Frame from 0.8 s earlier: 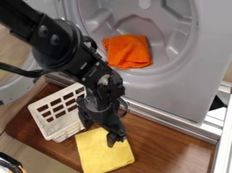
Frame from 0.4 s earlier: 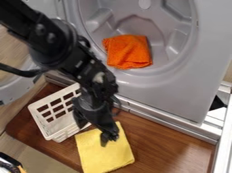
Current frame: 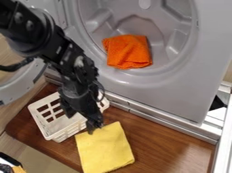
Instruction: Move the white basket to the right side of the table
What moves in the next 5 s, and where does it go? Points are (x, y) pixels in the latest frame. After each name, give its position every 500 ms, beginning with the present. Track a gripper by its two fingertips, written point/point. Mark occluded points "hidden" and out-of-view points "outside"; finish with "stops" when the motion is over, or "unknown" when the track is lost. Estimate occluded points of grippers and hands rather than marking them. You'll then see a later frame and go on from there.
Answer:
white plastic basket: (68, 111) (68, 111) (68, 111) (64, 117) (70, 117) (103, 126) (133, 134) (151, 143) (159, 147) (162, 147) (168, 148)
black robot gripper: (69, 117)/(90, 133) (74, 118)/(88, 133) (83, 123)/(87, 130) (80, 119)/(83, 123) (90, 114)/(93, 118) (125, 126)/(130, 132) (156, 135)/(162, 143) (172, 144)/(180, 150) (172, 140)/(191, 158) (172, 136)/(198, 158) (181, 127)/(208, 150)

